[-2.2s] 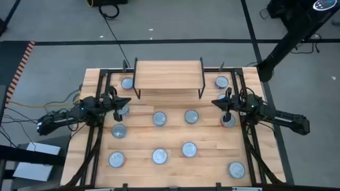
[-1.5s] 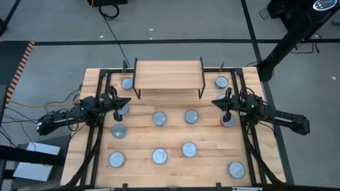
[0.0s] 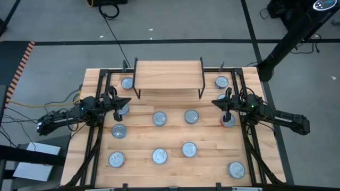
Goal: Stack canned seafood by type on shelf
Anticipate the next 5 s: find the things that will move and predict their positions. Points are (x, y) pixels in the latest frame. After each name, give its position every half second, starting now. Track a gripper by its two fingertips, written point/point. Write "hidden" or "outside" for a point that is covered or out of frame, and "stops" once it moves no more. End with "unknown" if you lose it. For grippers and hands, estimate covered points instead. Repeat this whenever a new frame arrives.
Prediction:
robot's left gripper: (131, 99)/(131, 99) (131, 99)/(131, 99) (131, 99)/(131, 99) (131, 99)/(131, 99) (131, 99)/(131, 99) (129, 97)/(129, 97) (130, 101)/(130, 101) (133, 103)/(133, 103) (134, 102)/(134, 103) (135, 100)/(135, 101) (139, 105)/(139, 105)

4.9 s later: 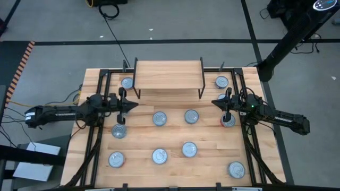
robot's left gripper: (138, 104)/(138, 105) (143, 108)/(143, 108) (146, 113)/(146, 113) (149, 116)/(149, 116) (159, 116)/(159, 116) (168, 115)/(168, 115) (183, 120)/(183, 120) (184, 123)/(184, 124) (173, 127)/(173, 127) (160, 125)/(160, 126) (160, 124)/(160, 126)

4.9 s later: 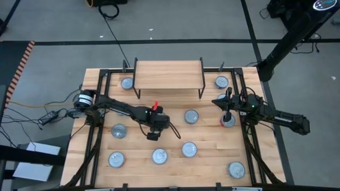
blue-labeled seafood can: hidden hidden hidden (162, 131) (164, 135) (167, 140) (167, 137) (168, 134) (168, 132) (170, 131) (170, 129)
robot's left gripper: (160, 123)/(160, 126) (160, 125)/(160, 126) (159, 127)/(159, 127) (161, 132)/(161, 132) (164, 139)/(164, 139) (166, 140)/(166, 140) (166, 137)/(166, 137) (167, 133)/(167, 134) stops

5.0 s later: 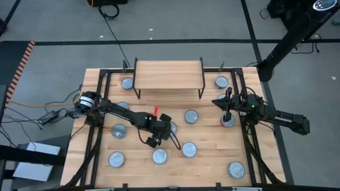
blue-labeled seafood can: (170, 129) (168, 130) (168, 135) (170, 135) (172, 132) (174, 123) (175, 121) (175, 118) (175, 118) (172, 117) (175, 133)
robot's left gripper: (165, 132)/(164, 134) (163, 135)/(163, 135) (167, 136)/(167, 136) (169, 133)/(169, 133) (169, 133)/(169, 133) (170, 129)/(170, 130) (171, 125)/(170, 127) (172, 122)/(171, 125) (171, 120)/(170, 124) (170, 123)/(170, 124) (173, 139)/(173, 139)

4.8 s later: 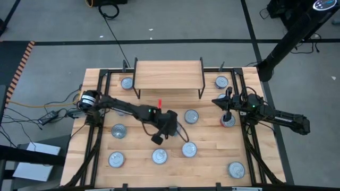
blue-labeled seafood can: (174, 129) (176, 140) (172, 142) (173, 140) (173, 140) (173, 140) (173, 140) (173, 141) (172, 140) (174, 132) (178, 120)
robot's left gripper: (172, 132)/(172, 132) (174, 140)/(174, 140) (172, 140)/(172, 140) (173, 136)/(173, 136) (174, 135)/(173, 137) (177, 132)/(175, 137) (176, 131)/(173, 139) (175, 132)/(173, 142) (175, 132)/(173, 142) (174, 133)/(172, 142) (175, 130)/(174, 135)

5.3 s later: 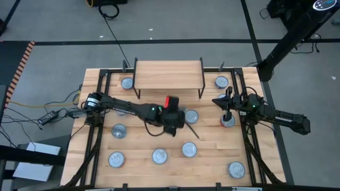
blue-labeled seafood can: (180, 112) (185, 83) (187, 73) (187, 73) (186, 72) (186, 72) (189, 71) stops
robot's left gripper: (179, 107)/(178, 112) (186, 74)/(186, 80) (187, 72)/(187, 77) (186, 71)/(187, 76) (185, 70)/(185, 75) (186, 70)/(186, 75) (188, 67)/(189, 72) (190, 67)/(190, 72) (189, 67)/(190, 73) (190, 72)/(190, 79) (191, 73)/(191, 80)

